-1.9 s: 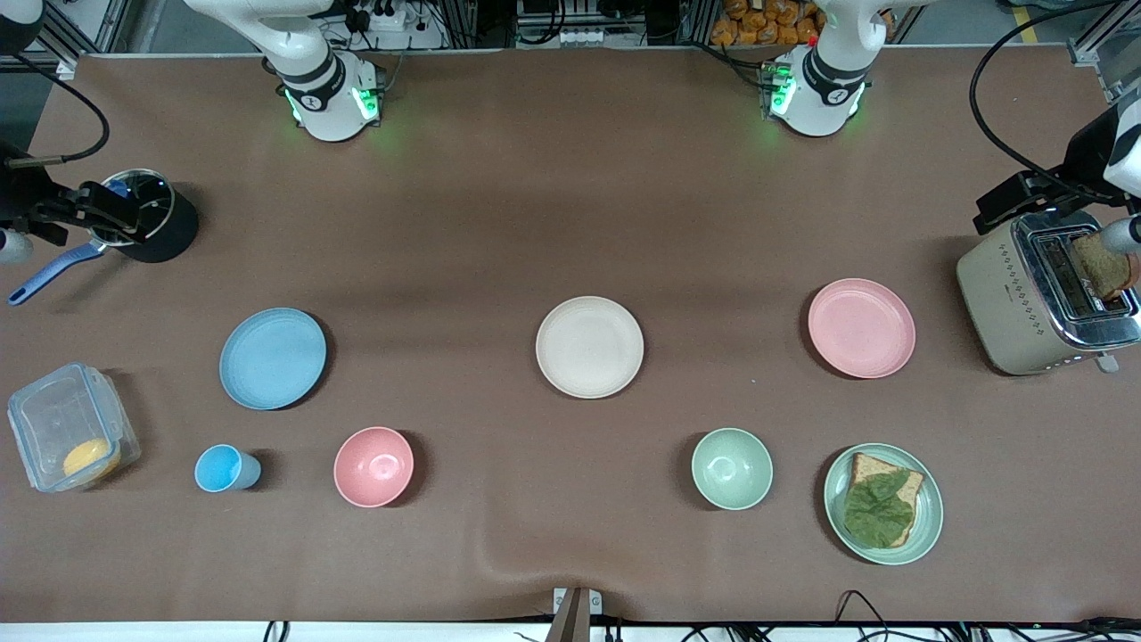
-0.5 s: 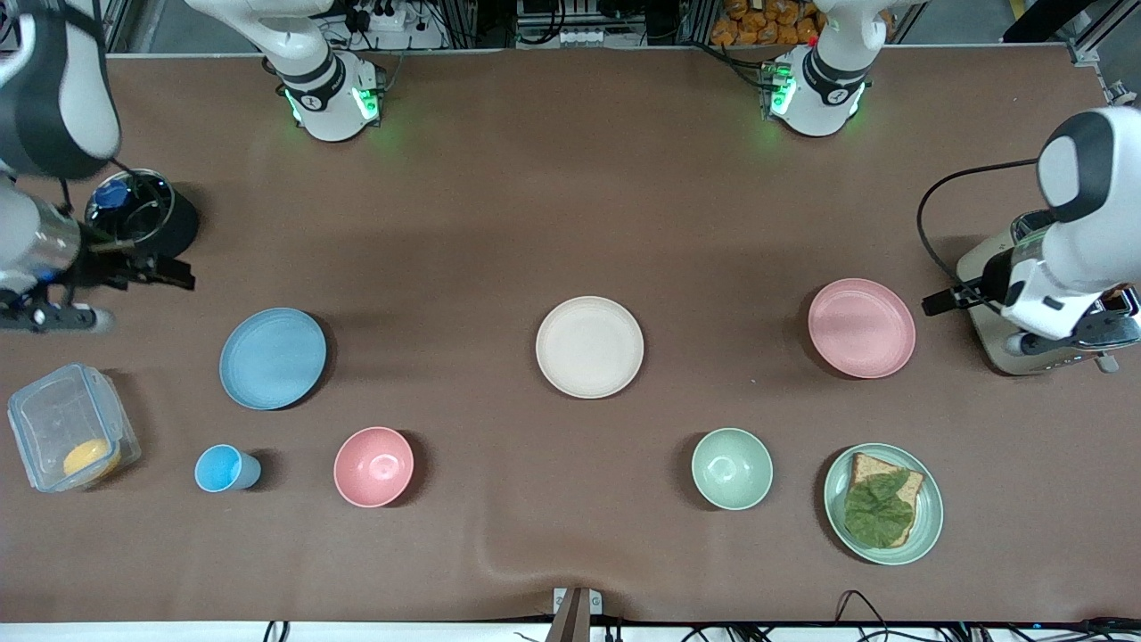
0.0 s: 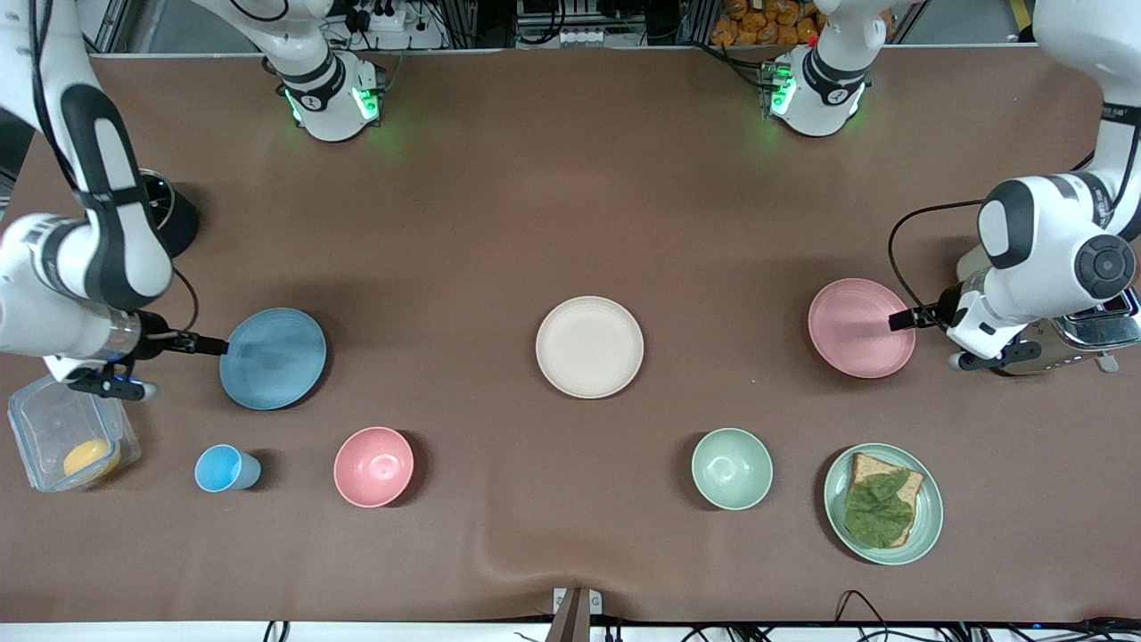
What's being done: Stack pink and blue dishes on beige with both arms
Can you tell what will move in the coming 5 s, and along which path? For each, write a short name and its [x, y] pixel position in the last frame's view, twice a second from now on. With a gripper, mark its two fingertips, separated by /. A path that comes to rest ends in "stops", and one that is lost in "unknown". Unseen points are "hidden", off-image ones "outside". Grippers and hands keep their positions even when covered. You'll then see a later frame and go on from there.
pink plate: [861, 328] [861, 328] [861, 328] [863, 341] [835, 350] [760, 344] [684, 337] [614, 330] [599, 332] [594, 341] [592, 343]
blue plate: [273, 358] [273, 358] [270, 358] [272, 357] [277, 353] [283, 346] [290, 343] [297, 340] [304, 339] [344, 346] [368, 345]
robot's left gripper: [893, 326]/[940, 318] [893, 335]/[937, 327] [894, 336]/[931, 330] [907, 337]/[913, 336] [898, 342]/[901, 342] [802, 327]/[805, 326] [719, 319]/[721, 319] [658, 309]/[660, 309] [644, 312]/[646, 311] [637, 322]/[639, 321] [630, 332]/[638, 329]
robot's right gripper: [177, 339]/[222, 347] [208, 350]/[249, 358] [218, 353]/[235, 355] [225, 354]/[229, 354] [224, 344]/[226, 344] [230, 336]/[232, 336] [242, 330]/[243, 331] [243, 328]/[245, 328] [250, 325]/[252, 326] [295, 326]/[297, 326] [315, 326]/[317, 327]

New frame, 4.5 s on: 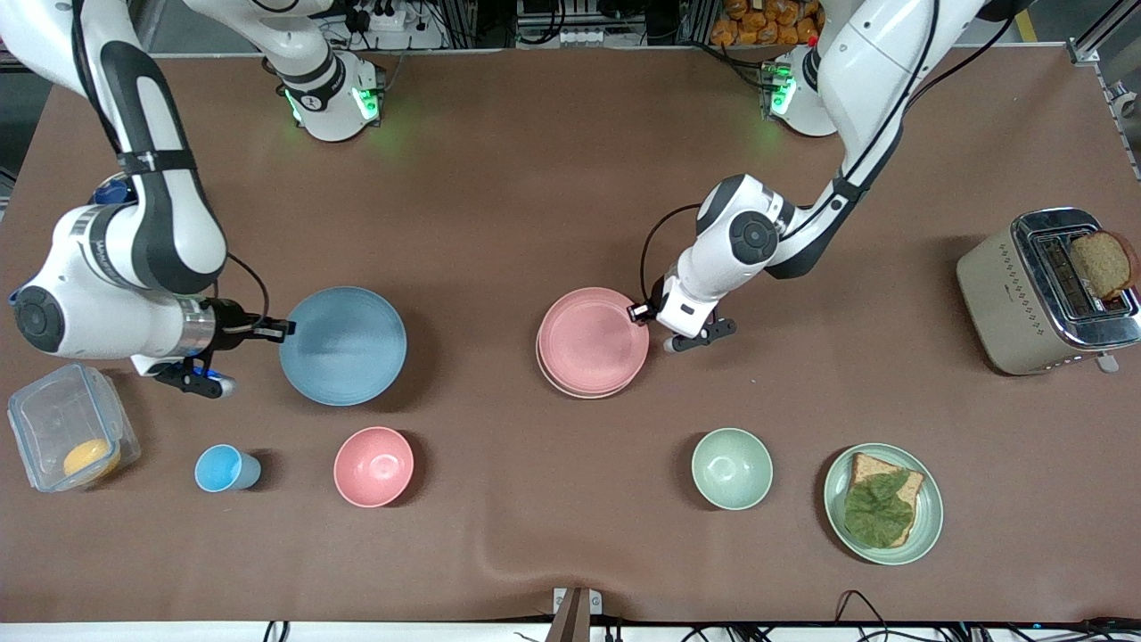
blue plate: [342, 346] [366, 345] [389, 343] [421, 342] [488, 340] [555, 338] [589, 336] [591, 338] [589, 346] stops
robot's left gripper: [638, 321]/[640, 320] [632, 330]/[637, 328] [649, 359]/[681, 343] [828, 346]/[882, 326] [1001, 307]/[1072, 292] [998, 287]/[1073, 273] [992, 276]/[1064, 262] [974, 279]/[1046, 267] [950, 277]/[1018, 267] [947, 267]/[1015, 258] [965, 233]/[1038, 225]
robot's right gripper: [291, 326]/[293, 327] [315, 326]/[317, 326] [320, 324]/[322, 325] [371, 319]/[373, 319] [489, 311]/[490, 312] [533, 315]/[535, 316] [543, 314]/[544, 315] [546, 316]/[548, 316] [535, 328]/[543, 330] [465, 323]/[507, 334] [341, 329]/[393, 333]

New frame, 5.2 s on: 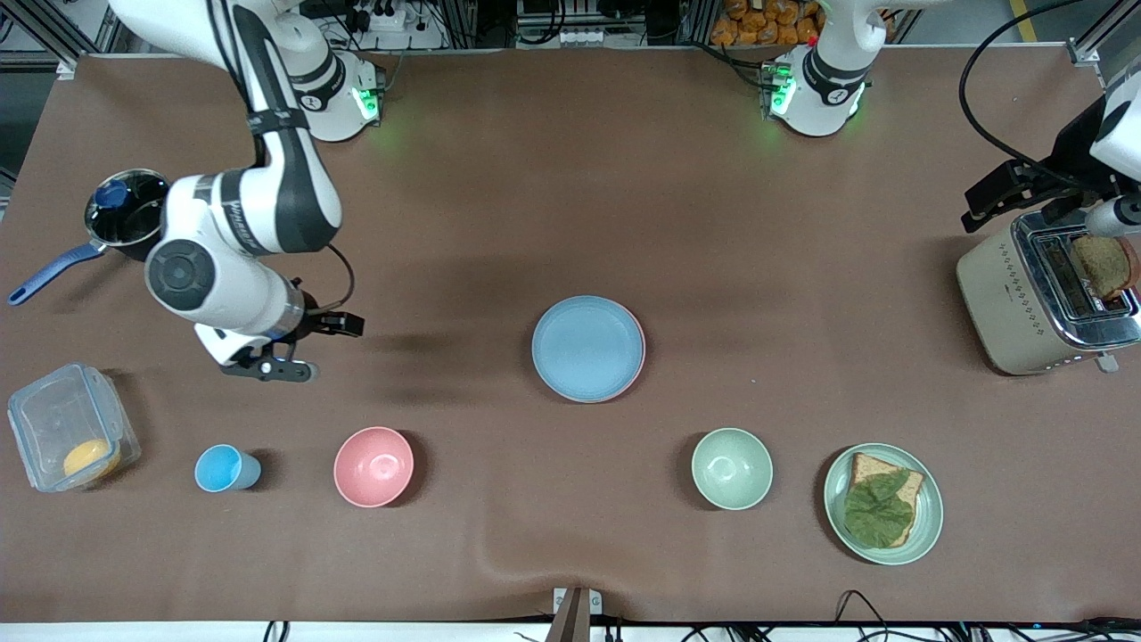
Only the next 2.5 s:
robot's right gripper: [301, 325]/[354, 330] [263, 322]/[316, 324] [202, 317]/[254, 316] [190, 310]/[244, 307] [134, 268]/[198, 266] [106, 246]/[175, 245]

